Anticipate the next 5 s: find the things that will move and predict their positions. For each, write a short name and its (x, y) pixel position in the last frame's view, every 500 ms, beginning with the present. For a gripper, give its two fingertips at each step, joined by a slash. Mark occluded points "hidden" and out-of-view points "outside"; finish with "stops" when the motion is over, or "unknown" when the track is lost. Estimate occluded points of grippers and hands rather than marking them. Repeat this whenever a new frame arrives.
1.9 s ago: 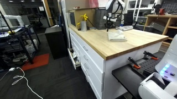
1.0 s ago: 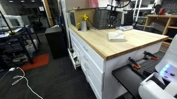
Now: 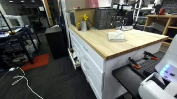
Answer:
gripper: (120, 30)/(112, 28) (122, 32)/(114, 31) (121, 36)/(114, 34) (121, 39)/(114, 37) (121, 39)/(114, 37) (121, 40)/(115, 37) (122, 42)/(116, 39) (120, 41)/(117, 39) (119, 40)/(118, 40) (120, 40)/(119, 39) (116, 35)/(116, 35)

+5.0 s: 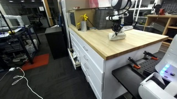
white folded towel: (117, 35) (116, 34) (116, 34) (115, 33) (116, 32) (116, 31) (116, 31) (117, 32) stops
gripper: (116, 35)/(116, 35) (114, 35)/(113, 35) (112, 33)/(111, 33) (113, 31)/(113, 31) (115, 29)/(114, 29) (114, 27)/(114, 27) (114, 29)/(114, 29) (116, 29)/(116, 29) (118, 28)/(116, 27) (114, 30)/(111, 29) (117, 34)/(115, 33)

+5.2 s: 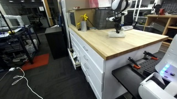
gripper: (119, 33)/(117, 33) (121, 31)/(121, 31) (120, 30)/(120, 30) (119, 32)/(119, 32) (119, 33)/(119, 33) (119, 34)/(119, 34) (119, 34)/(119, 34) (117, 32)/(117, 32) (115, 30)/(115, 30) (115, 33)/(115, 33) (119, 35)/(116, 34)

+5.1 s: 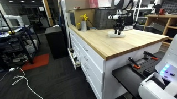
white folded towel: (117, 34) (117, 34) (117, 34) (117, 34) (117, 34) (117, 34) (116, 34) (116, 34) (118, 33) (123, 32) (129, 31)
gripper: (119, 35)/(116, 34) (124, 31)/(118, 30) (123, 32)/(118, 31) (122, 31)/(119, 29) (122, 34)/(119, 33) (121, 35)/(119, 33) (120, 36)/(118, 34) (119, 35)/(119, 34) (122, 34)/(121, 34) (127, 33)/(126, 33) (134, 32)/(132, 32)

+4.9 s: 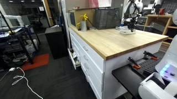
white folded towel: (128, 31) (133, 31) stops
gripper: (132, 32)/(131, 32) (137, 31)/(136, 31) (139, 31)/(137, 30) (140, 31)/(135, 30) (139, 31)/(133, 30) (140, 29)/(134, 28) (136, 26)/(130, 25) (127, 22)/(119, 20) (120, 20)/(112, 19) (125, 16)/(117, 17) (126, 9)/(119, 11)

